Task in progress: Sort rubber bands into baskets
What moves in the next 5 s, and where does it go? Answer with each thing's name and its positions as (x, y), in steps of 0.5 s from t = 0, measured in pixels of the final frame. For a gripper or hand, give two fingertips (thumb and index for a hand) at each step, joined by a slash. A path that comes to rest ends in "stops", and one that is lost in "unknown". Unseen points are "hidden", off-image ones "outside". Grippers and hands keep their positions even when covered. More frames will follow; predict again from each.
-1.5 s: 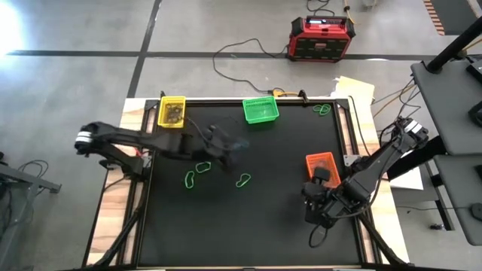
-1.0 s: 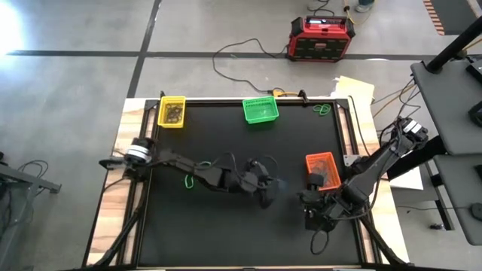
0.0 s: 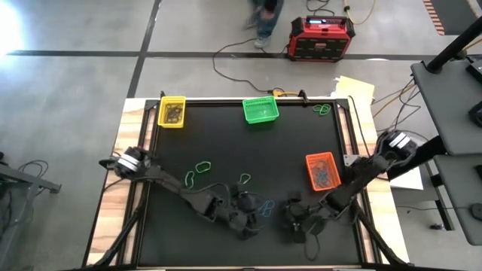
blue rubber band: (267, 209) (265, 208) (264, 208) (263, 208) (280, 195) (296, 182) (312, 176) (319, 175) stops
left gripper: (266, 206)/(266, 209) (256, 209)/(257, 217) (246, 211)/(248, 224) (236, 214)/(239, 232) (235, 212)/(238, 231) (234, 211)/(237, 230) (233, 211)/(235, 230) (233, 212)/(234, 230) (233, 212)/(234, 230) (233, 211)/(235, 229) (229, 204)/(231, 224)
right gripper: (280, 205)/(281, 225) (275, 207)/(275, 221) (269, 208)/(269, 217) (264, 209)/(264, 212) (282, 194)/(282, 197) (301, 178)/(301, 181) (315, 171)/(316, 174) (321, 170)/(322, 174) (321, 172)/(322, 176) (319, 169)/(321, 179) (315, 166)/(316, 180)

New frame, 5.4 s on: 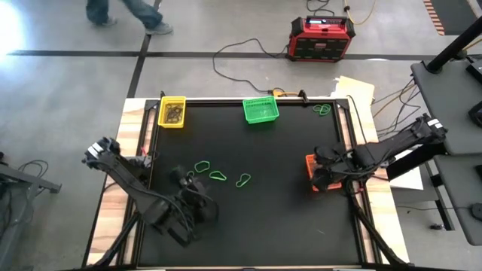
green rubber band: (243, 180) (243, 180) (243, 180) (241, 179) (242, 179) hidden hidden hidden hidden (261, 113) (260, 113)
left gripper: (209, 188)/(213, 208) (206, 184)/(207, 200) (210, 179)/(211, 185) (213, 177)/(214, 180) (211, 173)/(212, 176) (211, 171)/(212, 175) (212, 170)/(213, 175) (213, 170)/(214, 175) (213, 171)/(214, 176) (212, 170)/(212, 180) (206, 170)/(206, 182)
right gripper: (310, 163)/(311, 180) (266, 176)/(268, 190) (246, 172)/(249, 184) (241, 174)/(243, 182) (243, 175)/(244, 179) (247, 161)/(248, 164) (253, 138)/(255, 140) (259, 115)/(261, 117) (258, 108)/(264, 114) (249, 135)/(254, 146) (235, 156)/(238, 167)

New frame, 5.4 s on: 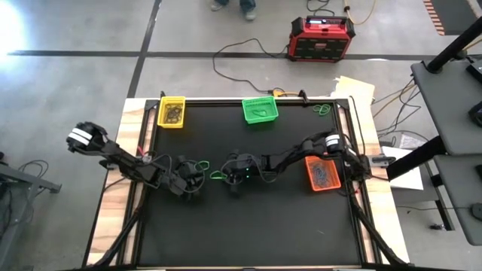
green rubber band: (218, 175) (230, 159) (241, 143) hidden hidden hidden hidden hidden (263, 111) stops
green rubber band: hidden hidden hidden hidden (191, 179) (191, 180) (192, 180) (197, 182) (210, 184) (231, 156) (254, 108)
left gripper: (201, 171)/(200, 184) (202, 173)/(201, 184) (203, 175)/(203, 185) (196, 175)/(196, 186) (191, 175)/(191, 186) (191, 177)/(191, 185) (191, 179)/(191, 184) (196, 181)/(196, 184) (208, 182)/(209, 185) (229, 154)/(230, 157) (252, 108)/(252, 111)
right gripper: (223, 170)/(224, 180) (232, 155)/(233, 161) (242, 140)/(242, 143) (256, 120)/(257, 123) (264, 107)/(267, 111) (264, 105)/(268, 111) (264, 103)/(270, 111) (263, 122)/(269, 132) (262, 174)/(262, 186) (258, 201)/(257, 215) (252, 212)/(252, 225)

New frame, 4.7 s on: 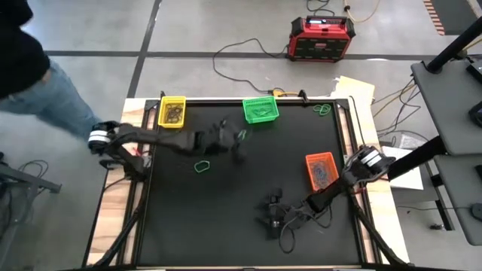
green rubber band: (241, 136) (254, 108) hidden hidden hidden hidden hidden hidden hidden (248, 115) (248, 115)
left gripper: (240, 135)/(240, 138) (253, 108)/(253, 111) (254, 109)/(252, 111) (251, 110)/(249, 112) (247, 110)/(245, 112) (248, 109)/(242, 113) (250, 106)/(242, 112) (241, 118)/(234, 126) (225, 140)/(220, 151) (209, 162)/(206, 175) (203, 164)/(202, 175)
right gripper: (255, 206)/(255, 220) (250, 215)/(250, 228) (243, 220)/(244, 233) (239, 221)/(240, 234) (237, 221)/(237, 234) (236, 221)/(236, 234) (238, 221)/(238, 235) (237, 221)/(237, 235) (235, 222)/(234, 236) (232, 223)/(232, 237) (231, 224)/(231, 238)

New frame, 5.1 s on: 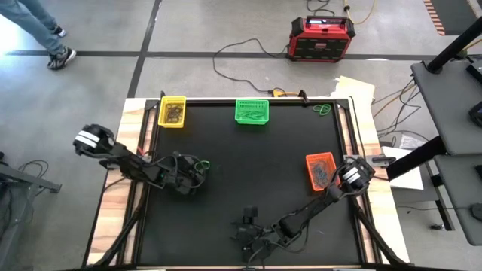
left gripper: (203, 163)/(201, 174) (202, 166)/(201, 169) (205, 165)/(204, 168) (208, 164)/(208, 167) (221, 148)/(221, 151) (240, 116)/(239, 119) (245, 114)/(244, 117) (251, 113)/(249, 115) (254, 110)/(248, 114) (256, 106)/(247, 113) (252, 107)/(246, 120)
right gripper: (231, 224)/(230, 238) (230, 224)/(230, 239) (231, 224)/(231, 240) (232, 225)/(232, 240) (261, 208)/(259, 224) (277, 189)/(276, 205) (277, 186)/(276, 202) (277, 182)/(276, 199) (270, 181)/(270, 198) (264, 173)/(265, 189) (267, 141)/(268, 156)

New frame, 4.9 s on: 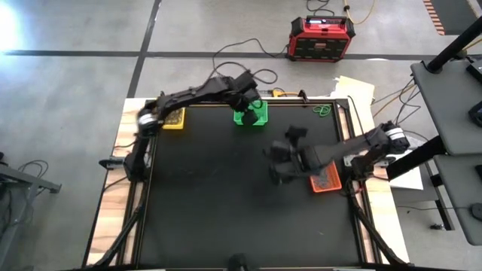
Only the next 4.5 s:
green rubber band: (325, 111) hidden (325, 111) (324, 111) (324, 111) (305, 104) hidden hidden (252, 116) (252, 116)
left gripper: (257, 100)/(249, 112) (238, 135)/(236, 152) (232, 174)/(231, 188) (235, 173)/(235, 186) (237, 174)/(237, 187) (221, 166)/(222, 180) (219, 155)/(221, 167) stops
right gripper: (264, 151)/(265, 167) (284, 110)/(288, 120) (317, 106)/(326, 108) (318, 110)/(326, 109) (321, 109)/(323, 109) (302, 101)/(304, 103) (270, 107)/(272, 108) (252, 110)/(258, 114) (258, 106)/(267, 111) (295, 105)/(304, 108)
operator's hand: outside outside outside (333, 263)/(348, 256) (337, 266)/(349, 260) outside outside (270, 263)/(280, 254) (289, 267)/(300, 259) outside

